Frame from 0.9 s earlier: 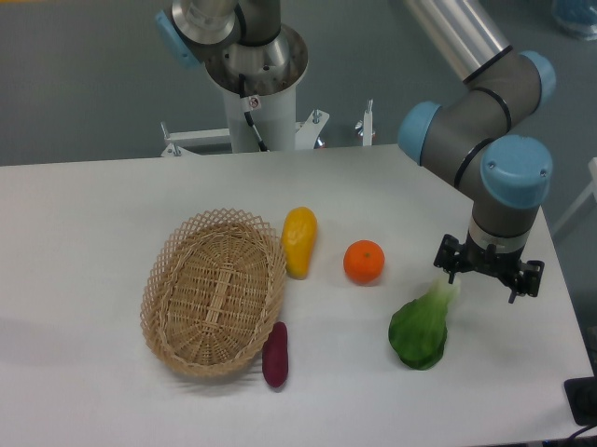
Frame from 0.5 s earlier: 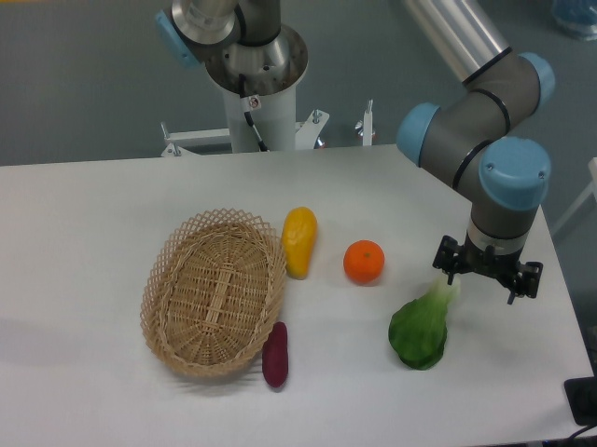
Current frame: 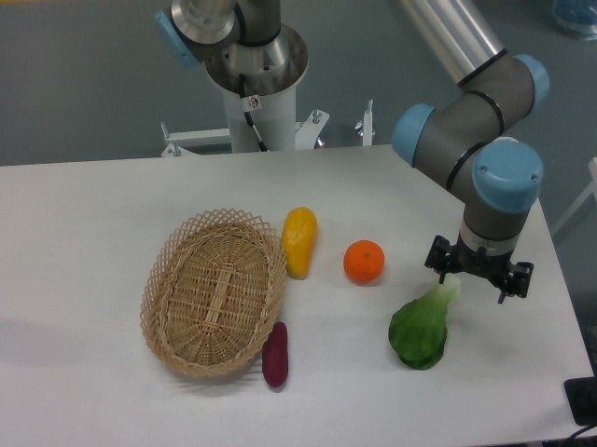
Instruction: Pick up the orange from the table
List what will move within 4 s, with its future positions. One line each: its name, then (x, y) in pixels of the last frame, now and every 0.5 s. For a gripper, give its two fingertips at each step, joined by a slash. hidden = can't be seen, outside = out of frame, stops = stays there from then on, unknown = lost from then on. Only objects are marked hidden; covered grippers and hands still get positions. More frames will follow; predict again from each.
orange: (364, 262) (364, 262) (364, 262) (364, 262) (364, 262) (361, 261) (367, 263) (385, 266) (406, 266)
gripper: (500, 295)/(446, 277) (458, 280)/(409, 259) (416, 268)/(372, 243) (392, 267)/(352, 241) (385, 267)/(346, 240) (381, 271)/(342, 244) (375, 272)/(350, 254) (400, 278)/(372, 260) (419, 275)/(392, 258)

